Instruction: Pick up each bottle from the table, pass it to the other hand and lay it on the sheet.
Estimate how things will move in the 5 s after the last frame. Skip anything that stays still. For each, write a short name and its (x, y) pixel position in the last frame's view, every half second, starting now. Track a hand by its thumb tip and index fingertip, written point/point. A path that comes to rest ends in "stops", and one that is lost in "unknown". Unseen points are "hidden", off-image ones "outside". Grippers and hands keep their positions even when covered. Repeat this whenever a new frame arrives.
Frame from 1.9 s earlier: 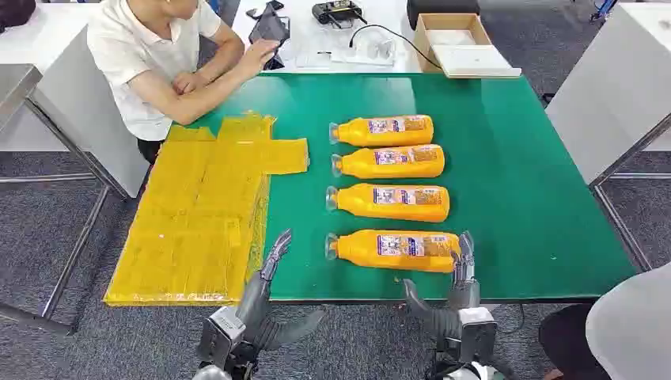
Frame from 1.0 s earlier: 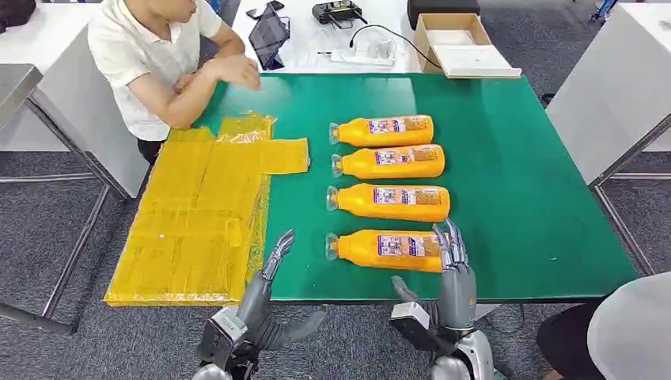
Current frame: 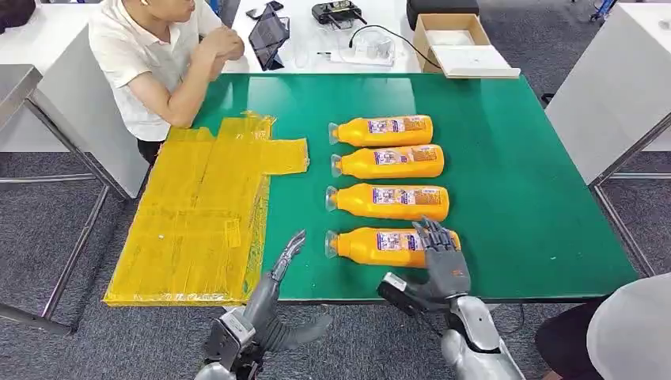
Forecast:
orange detergent bottle: (395, 248) (394, 242) (393, 237) (388, 238) (370, 244) (346, 248) (318, 252) (291, 256) (271, 256) (263, 250) (258, 236)
left robot hand: (331, 317)/(304, 231) (334, 319)/(308, 232) (336, 321)/(312, 233) (335, 320)/(312, 232) (315, 296)/(280, 221) (289, 263)/(239, 207) (297, 266)/(253, 208) (304, 268)/(267, 208) (305, 267)/(279, 212) (299, 257)/(275, 220) (282, 249)/(259, 215)
right robot hand: (404, 279)/(413, 222) (403, 269)/(411, 217) (403, 261)/(409, 216) (403, 261)/(403, 220) (389, 270)/(392, 225) (363, 279)/(374, 232) (341, 286)/(348, 235) (319, 293)/(321, 238) (299, 298)/(298, 239) (281, 309)/(288, 239) (273, 345)/(280, 260)
human hand on the left: (233, 42)/(241, 48) (231, 41)/(239, 47) (231, 43)/(239, 48) (232, 46)/(240, 52) (231, 43)/(239, 50) (226, 47)/(233, 55) (215, 71)/(218, 81) (204, 94)/(202, 106) (196, 106)/(191, 120) (192, 101)/(186, 115) (189, 95)/(182, 109)
human hand on the right: (202, 50)/(193, 64) (204, 51)/(195, 65) (206, 53)/(197, 66) (207, 55)/(198, 68) (203, 52)/(193, 64) (196, 51)/(185, 63) (191, 62)/(180, 74) (186, 74)/(174, 86) (181, 80)/(168, 94) (177, 76)/(163, 95) (172, 73)/(159, 91)

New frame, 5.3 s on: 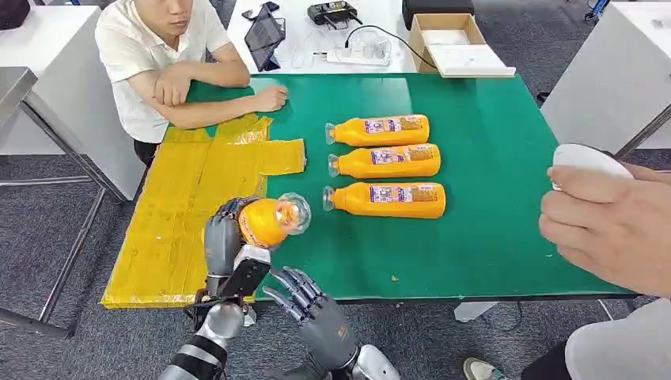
orange detergent bottle: (258, 224) (228, 217) (218, 223) (222, 222) (226, 223) (226, 223) (225, 224) (230, 168) (232, 119) stops
orange detergent bottle: (388, 202) (388, 202) (388, 202) (388, 202) (388, 205) (388, 221) (389, 237) (389, 238) (388, 238) (386, 230) (381, 224)
white and black handheld scanner: (594, 194) (519, 196) (542, 196) (602, 166) hidden hidden hidden hidden (663, 101) (657, 109) hidden
left robot hand: (262, 250)/(255, 198) (239, 237)/(237, 192) (233, 242)/(231, 195) (247, 242)/(244, 186) (270, 242)/(259, 186) (257, 244)/(219, 191) (245, 245)/(178, 195) (250, 254)/(180, 202) (265, 258)/(199, 200) (274, 258)/(212, 197) (278, 259)/(221, 197)
right robot hand: (281, 375)/(264, 289) (295, 374)/(270, 284) (291, 374)/(269, 285) (279, 373)/(270, 282) (286, 369)/(280, 281) (322, 343)/(316, 272) (358, 318)/(352, 264) (402, 278)/(403, 228) (407, 265)/(410, 210) (402, 256)/(409, 206) (398, 251)/(405, 208)
human hand on the left: (188, 89)/(180, 103) (279, 89)/(288, 94) (279, 89)/(289, 93) (290, 102)/(301, 106) (316, 171)/(331, 178) (283, 187)/(297, 198) (250, 203)/(263, 218) (244, 155)/(255, 165) (256, 119)/(265, 128) (266, 144)/(276, 152) (265, 145)/(274, 152)
human hand on the right: (170, 70)/(156, 86) (201, 6)/(213, 0) (199, 6)/(203, 0) (214, 7)/(221, 0) (220, 8)/(226, 0) (219, 8)/(225, 0) (217, 9)/(224, 0) (214, 9)/(220, 0) (211, 11)/(217, 0) stops
human hand with red bracelet: (622, 164)/(549, 172) (527, 165)/(480, 171) (548, 156)/(495, 165) (633, 125)/(572, 136) (669, 107)/(653, 114) outside outside outside (660, 106)/(646, 85) (647, 113)/(646, 89) outside

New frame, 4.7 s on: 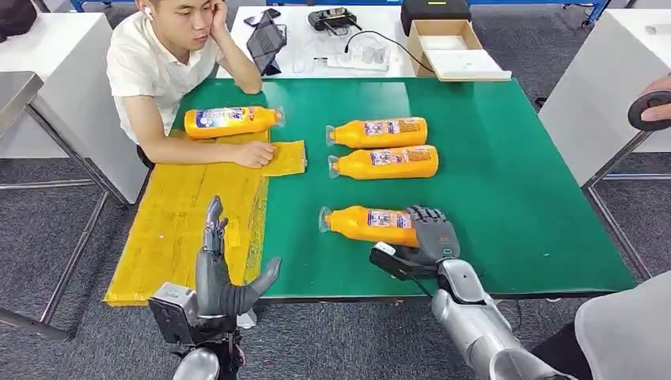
orange detergent bottle: (385, 226) (379, 224) (326, 236) (282, 258) (273, 262) (263, 265) (246, 256) (225, 231) (218, 219) (222, 216) (225, 217)
white and black handheld scanner: (654, 111) hidden hidden hidden hidden hidden hidden (593, 196) (546, 197) (592, 147) hidden
left robot hand: (278, 258)/(218, 196) (279, 259)/(223, 197) (287, 265)/(245, 212) (312, 289)/(275, 222) (308, 286)/(271, 220) (303, 279)/(282, 224) (284, 268)/(266, 233) (259, 237)/(217, 218) (222, 238)/(215, 199) (226, 239)/(228, 192) (253, 224)/(231, 173)
right robot hand: (399, 252)/(408, 208) (397, 250)/(403, 209) (348, 270)/(357, 221) (318, 295)/(317, 237) (311, 298)/(306, 240) (298, 303)/(296, 244) (274, 322)/(268, 238) (268, 369)/(245, 288) (273, 378)/(233, 305) (273, 378)/(226, 307) (274, 378)/(228, 308)
human hand with red bracelet: (642, 115)/(643, 91) outside outside outside outside outside (658, 216)/(615, 262) (610, 160)/(557, 188) (553, 154)/(502, 163) (601, 107)/(530, 131) (654, 73)/(594, 110)

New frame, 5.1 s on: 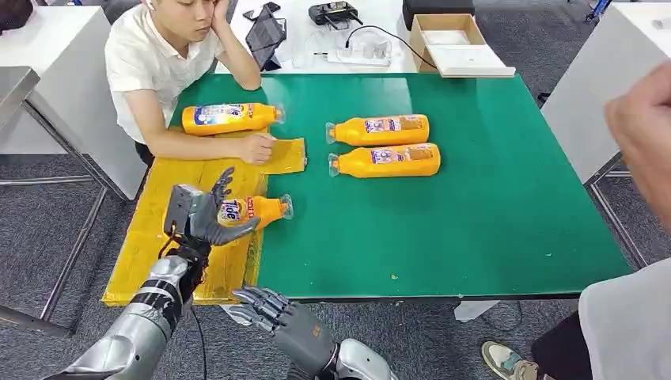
orange detergent bottle: (225, 217) (225, 217) (225, 217) (225, 217) (230, 145) stops
orange detergent bottle: (387, 162) (390, 165) (401, 239) (399, 237) (399, 237) (399, 237) (398, 235) (397, 222) (387, 221) (360, 229) (325, 240)
white and black handheld scanner: hidden hidden hidden hidden hidden hidden (656, 78) (643, 106) (657, 94) hidden hidden
left robot hand: (259, 220)/(232, 169) (209, 190)/(167, 145) (211, 248)/(143, 194) (240, 274)/(179, 210) (253, 279)/(196, 211) (260, 280)/(204, 208) (268, 275)/(217, 202) (280, 271)/(233, 194) (281, 269)/(235, 195) (275, 265)/(230, 199) (274, 268)/(234, 206)
right robot hand: (275, 378)/(229, 309) (285, 377)/(246, 300) (351, 303)/(386, 235) (403, 284)/(420, 231) (421, 279)/(432, 227) (425, 269)/(431, 216) (415, 262)/(428, 206) (416, 247)/(426, 206) (409, 248)/(417, 208) (389, 260)/(393, 216) (360, 274)/(359, 225)
human hand on the left: (266, 136)/(275, 142) (338, 157)/(351, 167) (347, 220)/(358, 235) (270, 187)/(276, 216) (257, 135)/(266, 148) (222, 174)/(228, 182) (233, 176)/(242, 185) stops
human hand on the right: (214, 10)/(219, 0) (221, 10)/(226, 0) (229, 13)/(233, 0) (220, 10)/(225, 0) (209, 13)/(216, 0) stops
human hand with red bracelet: (664, 67)/(608, 106) outside outside outside outside outside (645, 82)/(650, 57) (628, 110)/(632, 86) (651, 96)/(649, 72) outside outside

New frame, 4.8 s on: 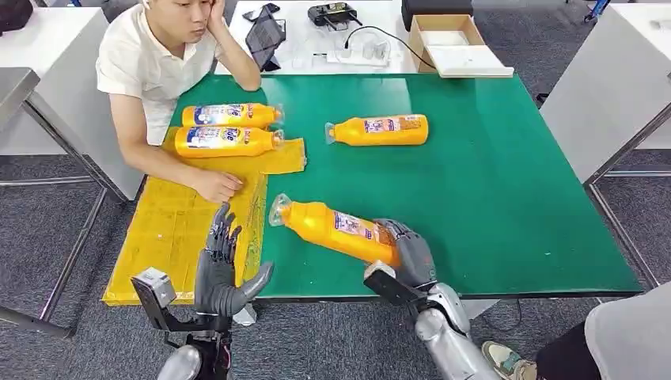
orange detergent bottle: (340, 233) (303, 251) (266, 269) (246, 267) (237, 253) (234, 234) (233, 226) (236, 224) stops
orange detergent bottle: (380, 130) (380, 130) (380, 130) (380, 130) (380, 130) (380, 130) (380, 130) (380, 130) (380, 130) (382, 137) (383, 179)
white and black handheld scanner: hidden hidden hidden hidden hidden (604, 181) (575, 187) (607, 166) hidden hidden hidden
left robot hand: (269, 263)/(226, 203) (281, 275)/(246, 210) (292, 286)/(265, 218) (290, 281)/(267, 222) (280, 266)/(258, 223) (263, 250)/(235, 212) (242, 246)/(228, 203) (243, 247)/(242, 197) (262, 248)/(250, 192) (251, 237)/(215, 182) (229, 235)/(165, 184)
right robot hand: (373, 267)/(374, 220) (341, 285)/(337, 232) (309, 304)/(300, 244) (293, 322)/(288, 252) (287, 339)/(292, 257) (312, 348)/(326, 252) (336, 339)/(355, 238) (342, 323)/(361, 228) (343, 320)/(357, 229) (347, 317)/(367, 230) (375, 296)/(399, 223)
human hand on the left: (233, 176)/(242, 185) (232, 176)/(242, 184) (232, 175)/(241, 184) (232, 175)/(241, 184) (233, 175)/(242, 184) (200, 157)/(209, 164) (174, 120)/(183, 127) (195, 88)/(204, 95) (265, 97)/(276, 102) (322, 127)/(335, 134) (332, 165)/(344, 176)
human hand with red bracelet: outside outside outside outside outside (639, 155)/(561, 163) (595, 156)/(535, 167) (625, 131)/(554, 150) (668, 136)/(628, 156) outside outside

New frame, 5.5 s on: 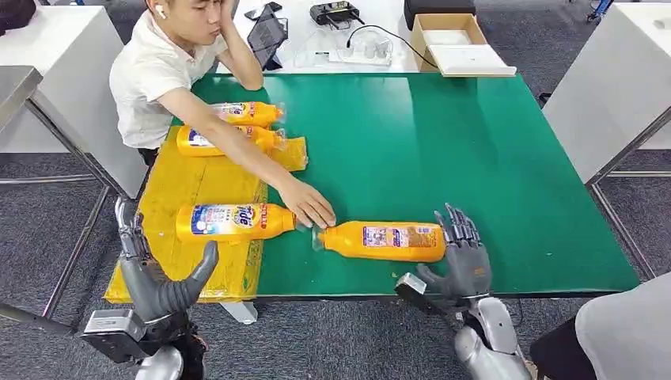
orange detergent bottle: (239, 223) (232, 198) (228, 178) (225, 166) stops
orange detergent bottle: (382, 240) (380, 236) (378, 235) (375, 230) (371, 225) (346, 232) (301, 249) (281, 265) (286, 265) stops
white and black handheld scanner: hidden (662, 85) (656, 98) (652, 105) (658, 93) (669, 78) hidden hidden hidden hidden hidden
left robot hand: (213, 242)/(122, 198) (241, 243)/(159, 189) (251, 243)/(175, 185) (257, 242)/(186, 182) (263, 241)/(198, 181) (269, 247)/(211, 190) (286, 264)/(237, 203) (302, 289)/(261, 206) (310, 285)/(285, 221) (316, 283)/(297, 235) (318, 283)/(294, 241)
right robot hand: (418, 267)/(436, 212) (417, 263)/(428, 206) (406, 261)/(413, 203) (398, 255)/(403, 204) (395, 250)/(402, 208) (375, 262)/(380, 216) (336, 284)/(341, 229) (315, 299)/(316, 245) (314, 302)/(314, 247) (306, 310)/(309, 244) (296, 319)/(303, 236)
human hand on the left: (324, 208)/(334, 224) (276, 188)/(287, 205) (246, 120)/(257, 135) (219, 53)/(230, 62) (216, 40)/(228, 44) (236, 62)/(248, 67) stops
human hand on the right: (221, 8)/(226, 0) (217, 8)/(223, 0) (209, 6)/(217, 0) (200, 7)/(198, 7) (201, 31)/(183, 38) (205, 63)/(194, 72) (197, 68)/(191, 74) stops
human hand with red bracelet: outside (663, 92)/(640, 75) (651, 105)/(638, 84) (642, 111)/(637, 88) (643, 106)/(635, 84) outside outside outside outside outside outside

